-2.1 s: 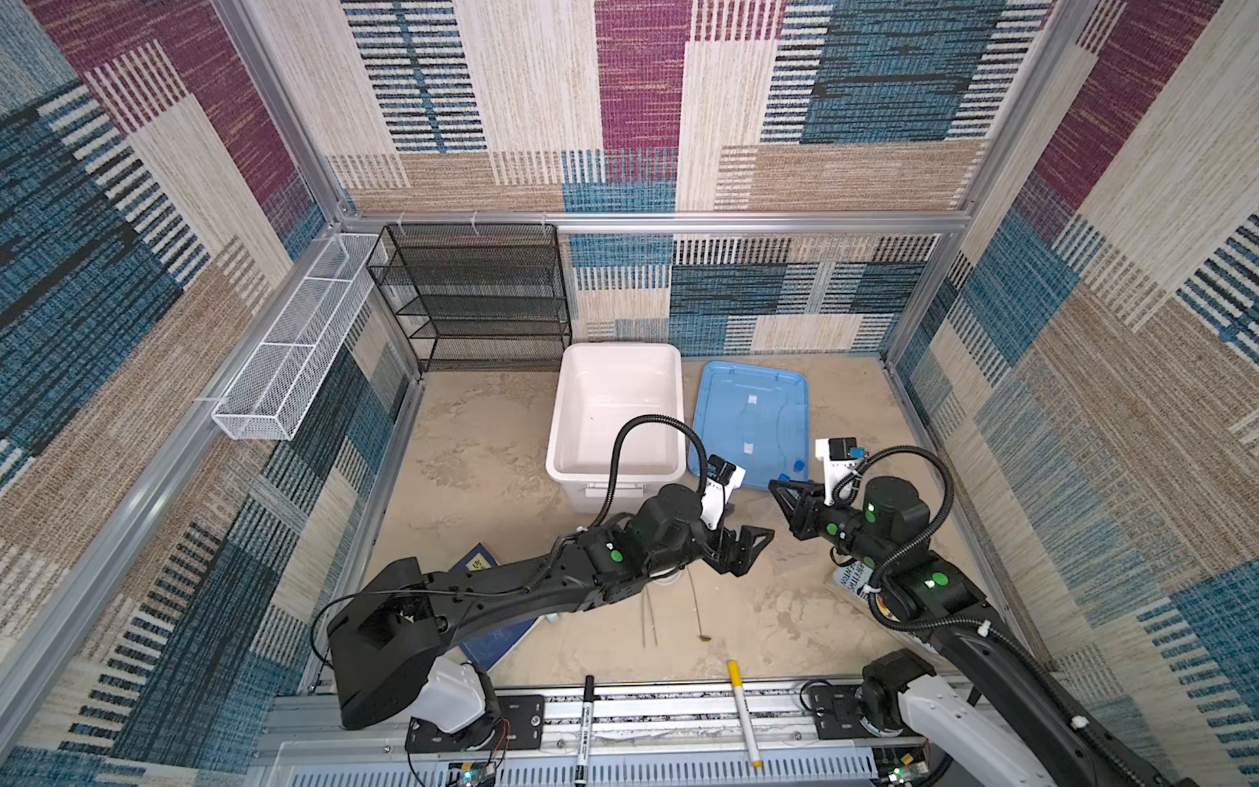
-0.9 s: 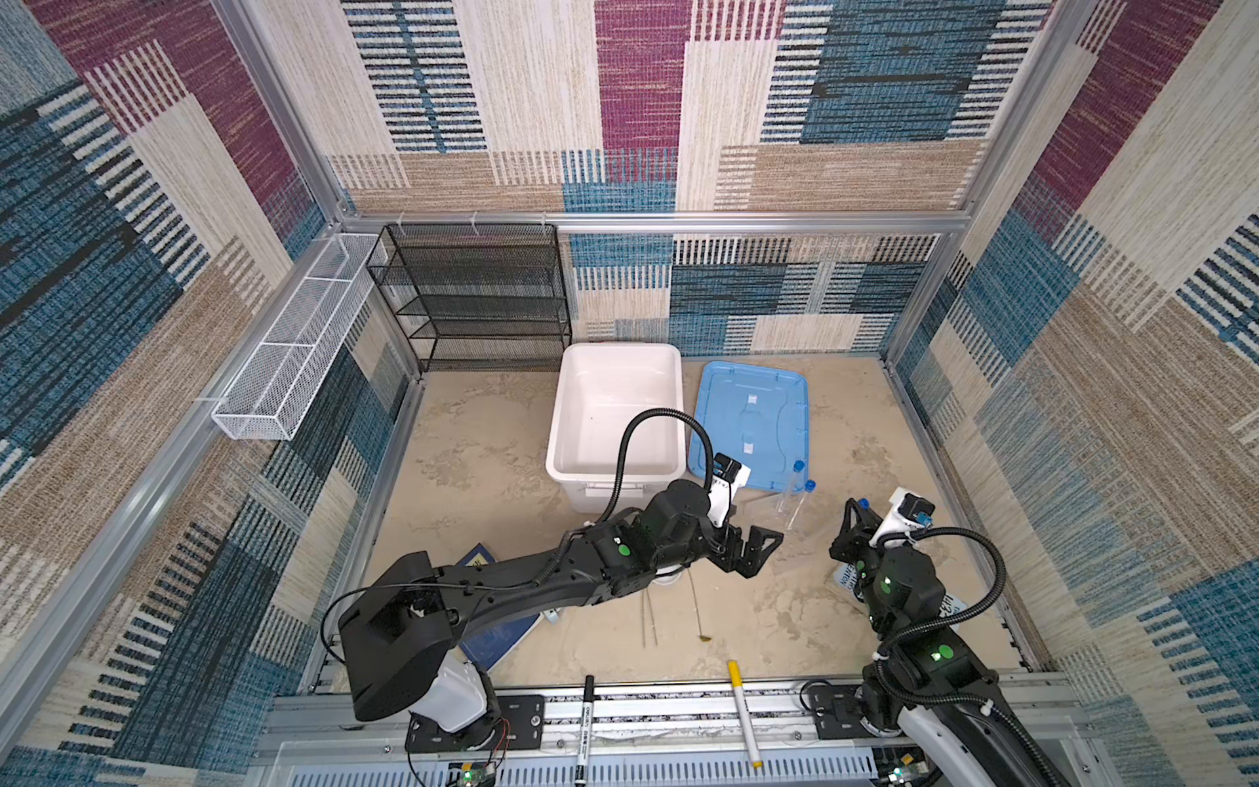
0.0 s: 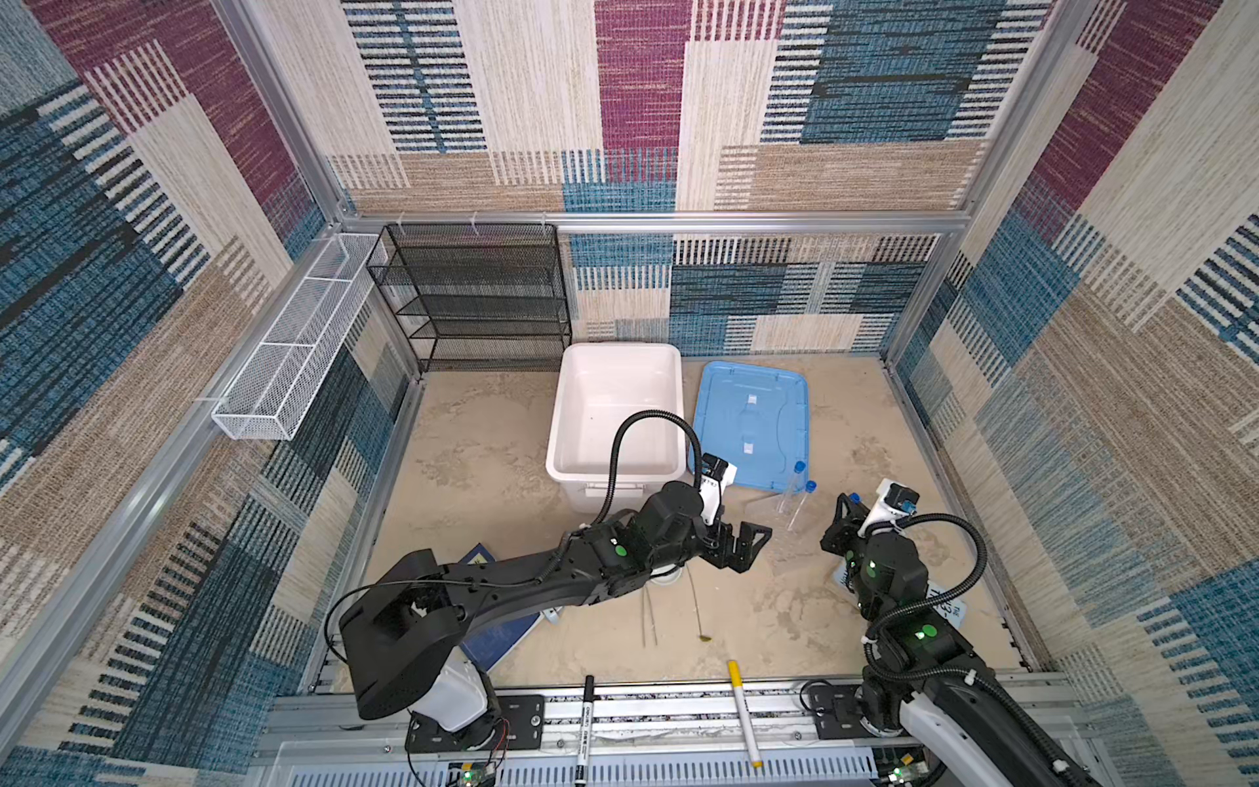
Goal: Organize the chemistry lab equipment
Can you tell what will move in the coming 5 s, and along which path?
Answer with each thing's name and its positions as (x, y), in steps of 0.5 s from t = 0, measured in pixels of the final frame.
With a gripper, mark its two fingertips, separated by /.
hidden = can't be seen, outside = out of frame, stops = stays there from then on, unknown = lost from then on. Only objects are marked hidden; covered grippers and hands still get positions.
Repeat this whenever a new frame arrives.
robot's left gripper: (724, 509)/(769, 532) (713, 503)/(758, 521) (704, 501)/(747, 513) (707, 493)/(750, 508) (709, 495)/(752, 509) (701, 434)/(746, 456) (574, 390)/(623, 386) (540, 396)/(589, 389) (541, 411)/(580, 406) (559, 402)/(569, 400) (563, 397)/(569, 396)
robot's right gripper: (841, 497)/(850, 500) (833, 493)/(842, 495) (821, 490)/(830, 492) (818, 490)/(828, 491) (809, 490)/(828, 492) (817, 462)/(869, 474) (752, 375)/(810, 374) (696, 369)/(747, 360) (679, 377)/(728, 368) (700, 396)/(750, 391) (710, 399)/(760, 397)

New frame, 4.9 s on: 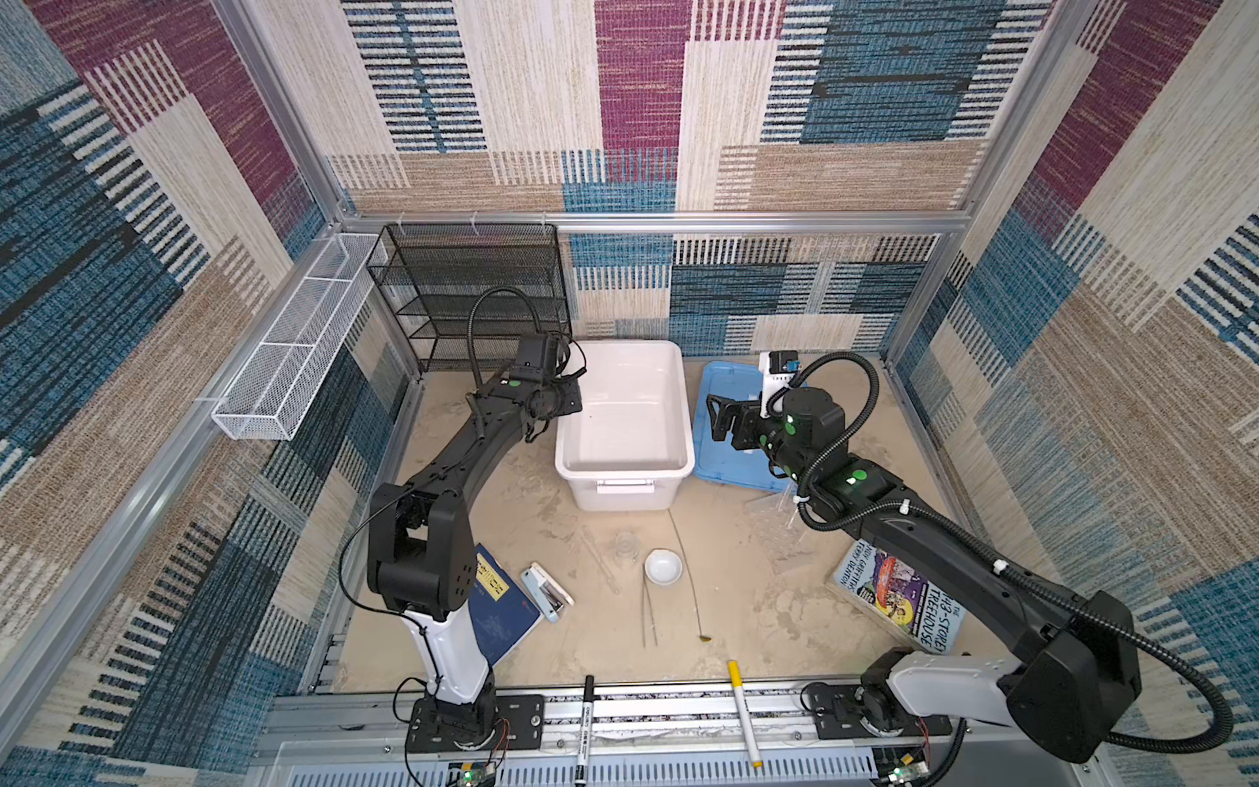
white plastic bin: (624, 423) (620, 419) (598, 429) (572, 429) (560, 422) (560, 426) (562, 434) (566, 433) (578, 427) (590, 419) (602, 411)
robot's left gripper: (563, 397)/(569, 396) (556, 392)/(562, 390) (531, 409)/(537, 406) (506, 427)/(512, 424) (498, 425)/(504, 421) (496, 439)/(502, 435) (504, 453)/(524, 436) (539, 478)/(564, 454) (568, 474)/(593, 451) (612, 472)/(640, 453) (647, 453)/(680, 439)
robot's right gripper: (709, 398)/(760, 396) (709, 397)/(759, 395) (703, 396)/(752, 392) (700, 398)/(747, 392) (660, 430)/(699, 414) (660, 435)/(701, 420) (661, 441)/(703, 426) (665, 431)/(708, 418) (657, 414)/(699, 405) (678, 406)/(723, 405) (731, 414)/(777, 423)

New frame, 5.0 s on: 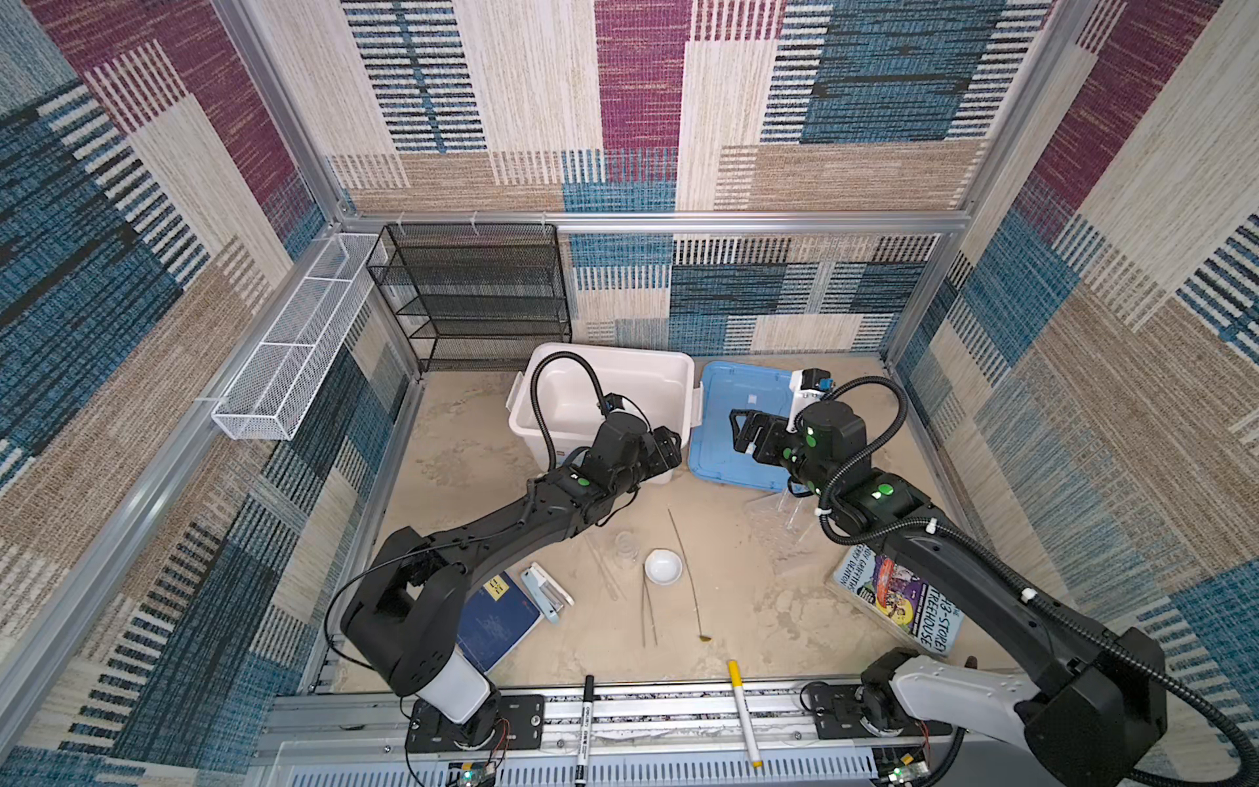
robot's left gripper: (647, 453)/(680, 439) (680, 450)/(720, 440) (642, 418)/(694, 418) (605, 490)/(657, 499) (602, 538)/(649, 550) (606, 552)/(641, 561) (612, 549)/(640, 556) (615, 550)/(639, 556) (616, 544)/(638, 549) (601, 464)/(625, 464) (569, 388)/(592, 386)
robot's right gripper: (731, 414)/(777, 423) (737, 434)/(783, 438) (714, 439)/(756, 433) (691, 466)/(731, 452) (683, 482)/(724, 471) (674, 497)/(711, 484) (674, 496)/(712, 483) (675, 493)/(713, 480) (676, 493)/(714, 479) (678, 472)/(717, 457) (643, 415)/(681, 402)

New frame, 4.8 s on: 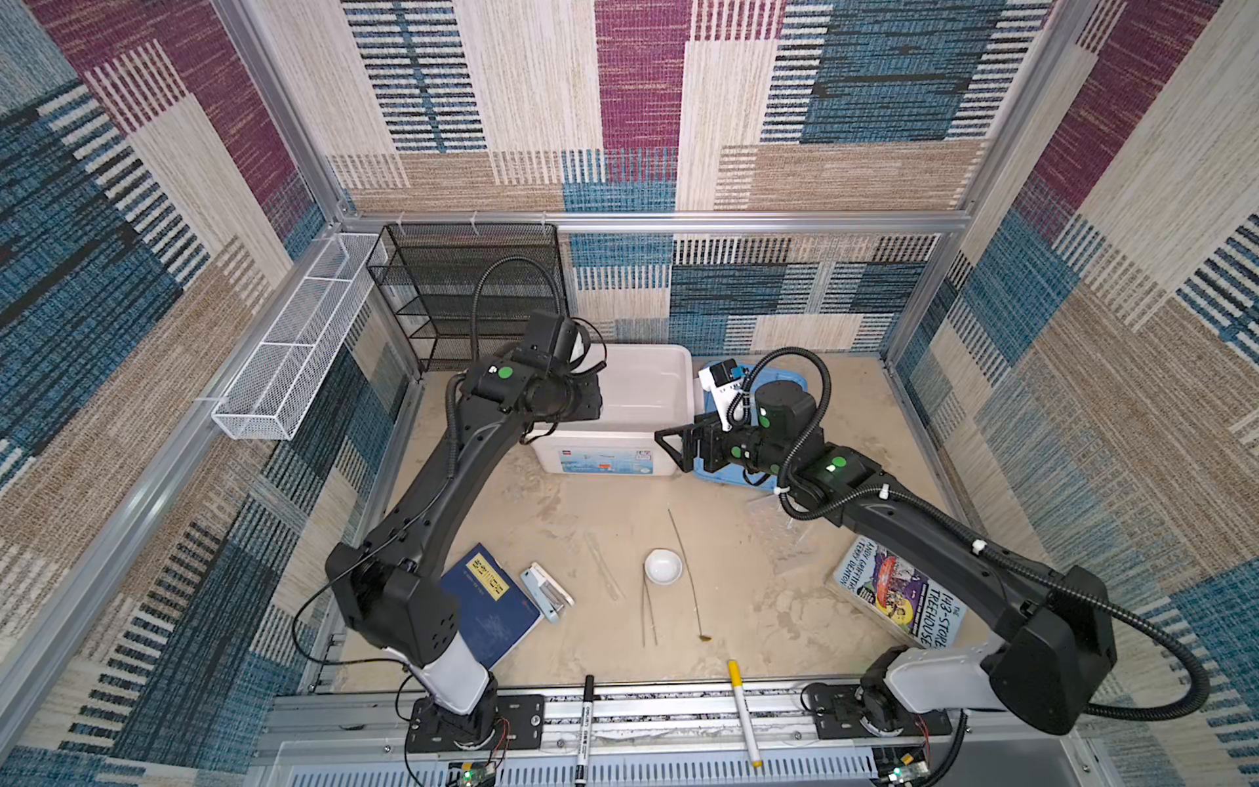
robot's left gripper: (577, 405)/(601, 403) (561, 395)/(583, 393) (558, 423)/(579, 422) (560, 436)/(582, 434) (560, 403)/(581, 402) (562, 412)/(582, 411) (560, 419)/(580, 418) (562, 423)/(581, 422) (562, 429)/(580, 428) (560, 432)/(584, 431) (548, 417)/(592, 414)
robot's right gripper: (657, 437)/(695, 421) (630, 404)/(669, 393) (627, 412)/(665, 401) (619, 416)/(656, 405) (603, 398)/(641, 387) (595, 395)/(633, 384) (596, 402)/(634, 390) (598, 402)/(637, 391) (604, 406)/(643, 394) (610, 408)/(650, 396) (616, 409)/(656, 398)

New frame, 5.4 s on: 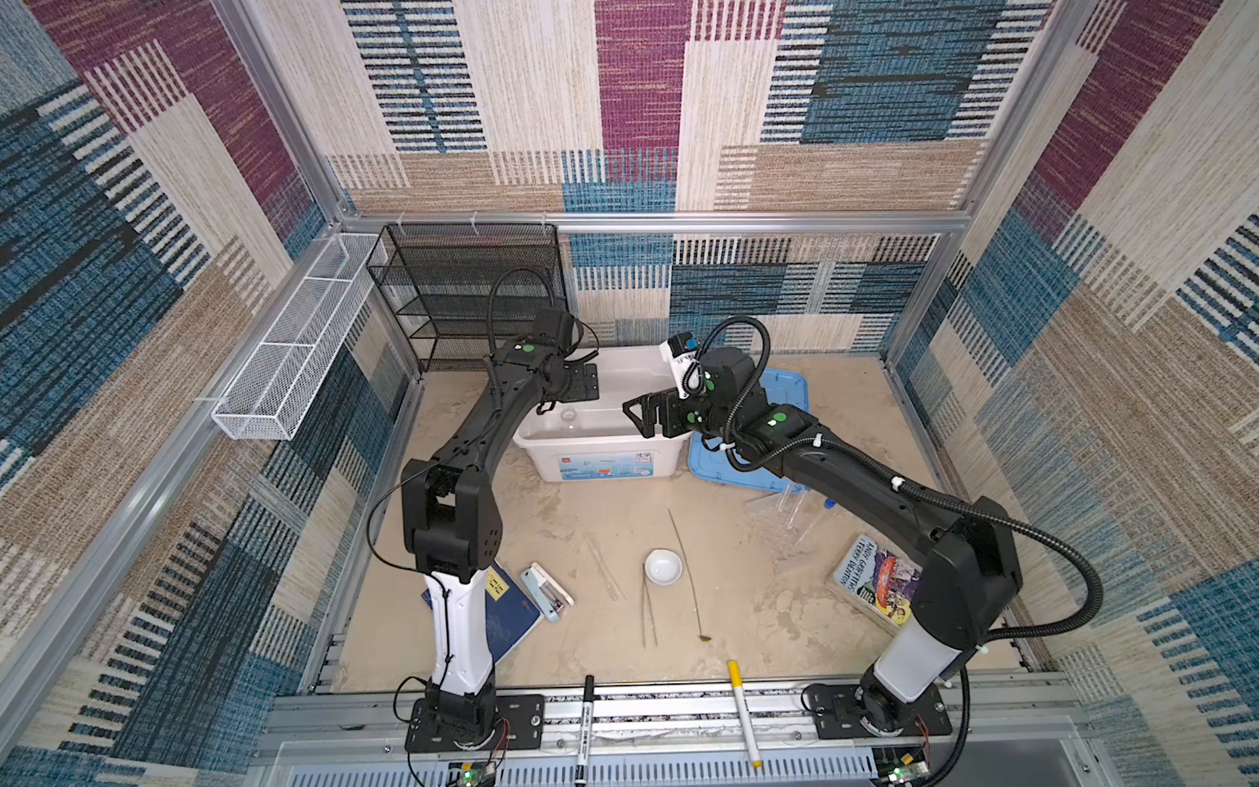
robot's left gripper: (544, 394)/(591, 389) (545, 396)/(595, 388) (566, 459)/(613, 456) (601, 528)/(648, 539) (621, 560)/(671, 571) (638, 560)/(685, 569) (647, 561)/(692, 568) (655, 551)/(701, 559) (647, 559)/(691, 572) stops
robot's right gripper: (625, 407)/(666, 395) (659, 422)/(702, 406) (703, 457)/(747, 439) (704, 502)/(744, 488) (708, 522)/(749, 515) (711, 523)/(752, 516) (714, 524)/(755, 516) (719, 524)/(761, 516) (714, 530)/(754, 521) stops

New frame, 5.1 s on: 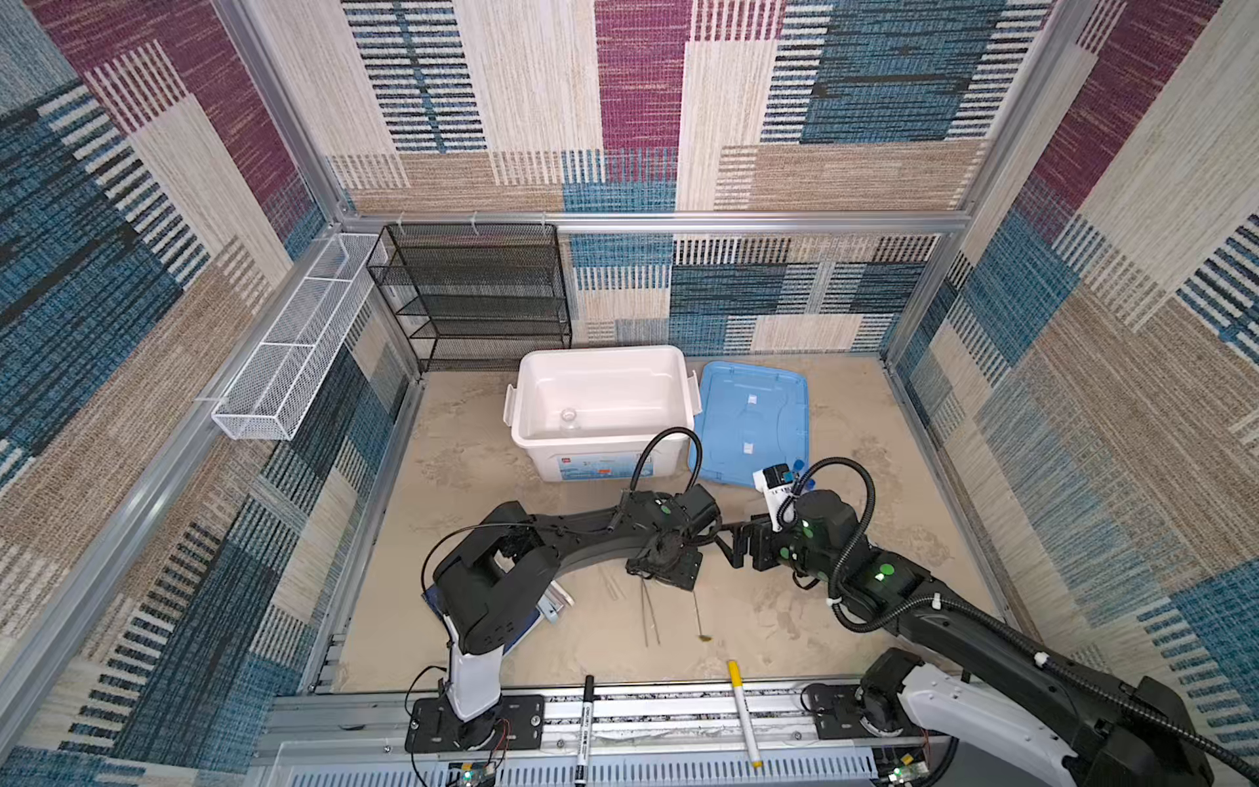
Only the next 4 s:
robot's left gripper: (649, 567)/(687, 580) (652, 567)/(685, 579) (652, 567)/(684, 578) (642, 544)/(675, 553) (610, 495)/(646, 501) (579, 444)/(615, 448) (553, 410)/(587, 411) (557, 420)/(588, 421) (560, 435)/(590, 437)
robot's right gripper: (711, 531)/(750, 521) (711, 531)/(750, 521) (708, 532)/(747, 521) (705, 531)/(741, 518) (694, 489)/(729, 475) (666, 437)/(702, 430) (629, 402)/(665, 398) (607, 407)/(643, 403) (602, 418)/(637, 413)

